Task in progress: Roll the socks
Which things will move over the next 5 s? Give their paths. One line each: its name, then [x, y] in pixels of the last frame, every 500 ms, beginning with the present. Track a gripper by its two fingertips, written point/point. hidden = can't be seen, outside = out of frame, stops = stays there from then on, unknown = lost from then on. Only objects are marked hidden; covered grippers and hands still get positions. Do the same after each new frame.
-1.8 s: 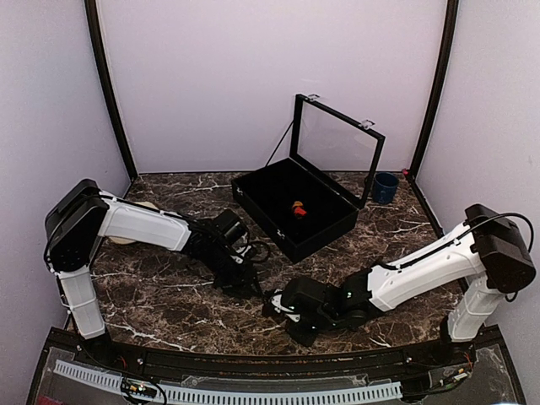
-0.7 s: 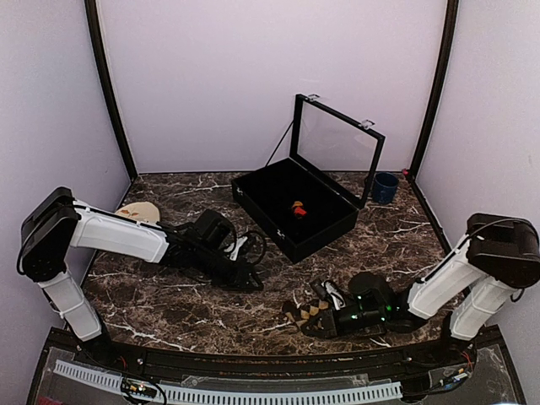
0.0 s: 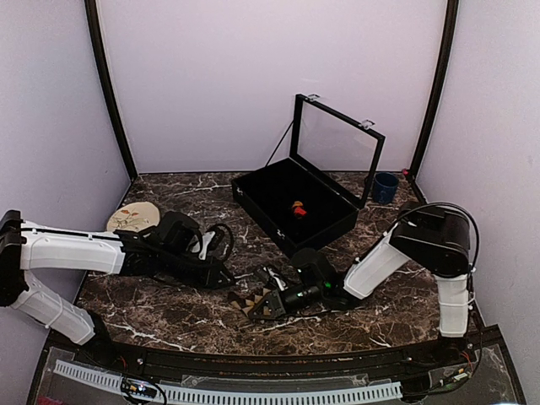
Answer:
brown argyle socks: [255, 305] [264, 307] [269, 307] [270, 308] [273, 307] [275, 304] [279, 302] [284, 300] [289, 297] stops
robot's left gripper: [228, 283]/[236, 283] [232, 302]/[243, 303] [244, 303]/[256, 305] [248, 310]/[252, 311] [255, 309]/[256, 309] [257, 307]/[258, 307] [262, 305]/[263, 305] [265, 305]/[266, 305] stops
robot's right gripper: [250, 316]/[251, 316] [263, 320]/[263, 320] [263, 320]/[263, 320] [263, 322]/[264, 322] [259, 321]/[263, 321] [261, 318]/[271, 314] [273, 319]/[284, 311] [298, 322]/[310, 312] [288, 325]/[300, 307] [284, 321]/[294, 298] [284, 317]/[290, 299]

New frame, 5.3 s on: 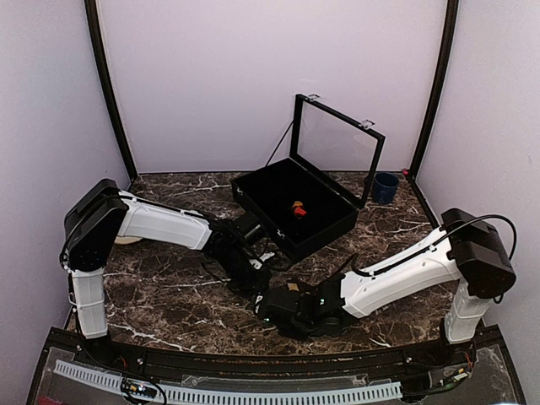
brown argyle socks: [289, 299] [289, 299] hidden hidden [294, 303] [298, 306] [299, 308] [301, 310] stops
robot's left gripper: [269, 305]/[271, 306] [269, 305]/[271, 305] [259, 298]/[272, 297] [249, 291]/[263, 288] [249, 287]/[263, 284] [263, 293]/[276, 293] [273, 297]/[285, 302] [274, 301]/[284, 308] [277, 312]/[286, 320] [284, 310]/[292, 318] [288, 316]/[292, 320]
robot's right gripper: [284, 318]/[288, 306] [284, 317]/[285, 315] [282, 315]/[283, 314] [287, 313]/[288, 312] [292, 316]/[293, 315] [294, 321]/[295, 320] [293, 326]/[294, 326] [295, 328]/[295, 328] stops

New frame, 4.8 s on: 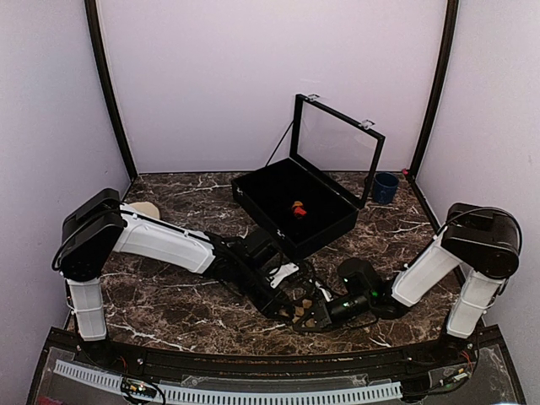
brown argyle socks: [303, 312] [303, 312] [301, 309] [299, 307] [297, 305] [295, 305] [291, 306] [288, 309] stops
robot's left gripper: [286, 314]/[292, 320] [291, 319]/[293, 320] [291, 317]/[292, 318] [284, 313]/[286, 314] [278, 308]/[280, 309] [280, 313]/[282, 313] [279, 313]/[281, 314] [277, 309]/[283, 312] [279, 317]/[280, 317] stops
robot's right gripper: [296, 330]/[297, 330] [297, 331]/[297, 331] [294, 328]/[301, 328] [303, 320]/[312, 319] [323, 312]/[334, 310] [315, 303]/[319, 302] [302, 300]/[307, 299] [300, 299]/[304, 298] [300, 300]/[304, 298] [306, 301]/[318, 298] [333, 319]/[346, 313]

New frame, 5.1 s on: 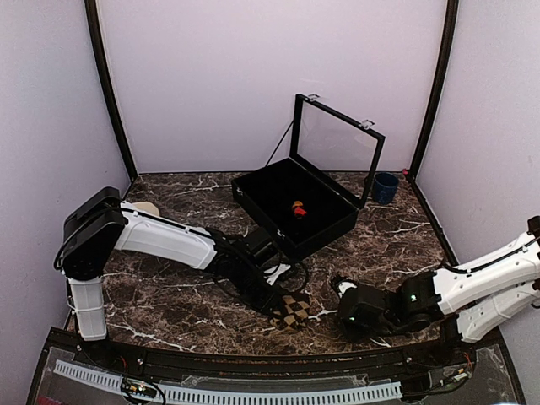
robot's left gripper: [281, 318]/[283, 319] [284, 320]/[285, 321] [285, 322]/[286, 322] [285, 322]/[287, 323] [285, 322]/[287, 323] [285, 322]/[287, 323] [285, 322]/[287, 323] [281, 321]/[289, 323] [269, 313]/[280, 313] [258, 306]/[272, 307] [242, 305]/[257, 304]
robot's right gripper: [335, 322]/[347, 315] [304, 337]/[315, 324] [295, 347]/[305, 327] [290, 343]/[297, 322] [292, 339]/[296, 324] [293, 338]/[296, 327] [293, 333]/[294, 331] [291, 334]/[292, 332] [283, 334]/[283, 332] [279, 334]/[279, 333] [278, 332]/[278, 331]

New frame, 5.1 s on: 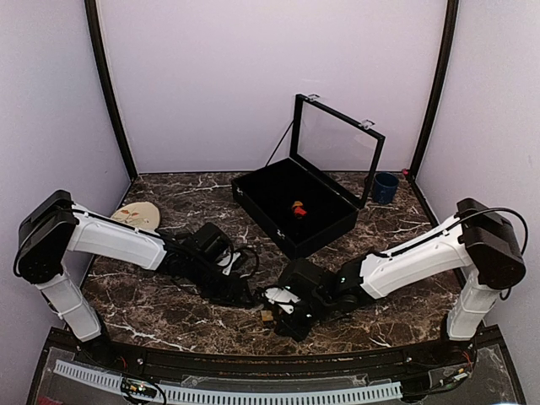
brown argyle socks: [279, 314] [285, 313] [291, 313] [293, 314] [295, 315] [296, 315] [297, 316] [298, 316] [300, 315] stops
robot's left gripper: [239, 305]/[254, 305] [235, 300]/[249, 301] [244, 299]/[257, 305] [265, 305]/[275, 313] [272, 313]/[281, 323] [280, 316]/[287, 325] [285, 321]/[288, 325] [288, 324]/[289, 325] [293, 319]/[294, 320] [293, 323]/[294, 324] [291, 324]/[292, 325]
robot's right gripper: [278, 331]/[278, 330] [281, 329]/[282, 329] [288, 325]/[288, 325] [289, 327]/[290, 327] [292, 328]/[293, 328] [295, 327]/[295, 327] [296, 328]/[296, 328] [297, 328]/[298, 328] [300, 320]/[307, 320] [304, 318]/[313, 318] [310, 312]/[320, 312]

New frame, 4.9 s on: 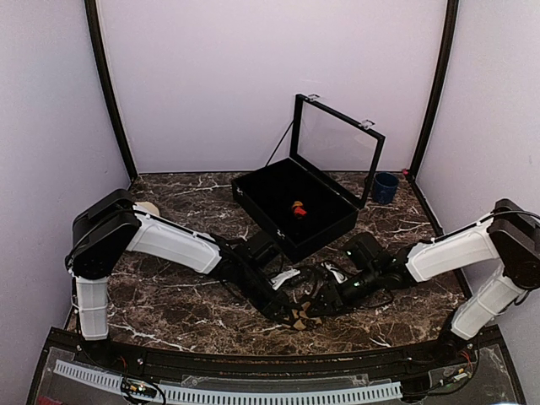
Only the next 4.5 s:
robot's left gripper: [291, 324]/[292, 325] [289, 324]/[291, 325] [291, 325]/[292, 325] [291, 326]/[292, 326] [290, 328]/[291, 328] [290, 329]/[292, 330] [291, 330]/[292, 330] [290, 330]/[292, 330] [279, 320]/[287, 319] [270, 308]/[280, 306]
robot's right gripper: [308, 312]/[318, 313] [326, 295]/[338, 294] [314, 311]/[327, 300] [298, 335]/[309, 317] [295, 339]/[302, 320] [295, 335]/[302, 316] [300, 339]/[304, 322] [300, 334]/[301, 331] [296, 331]/[297, 329] [295, 331]/[296, 329]

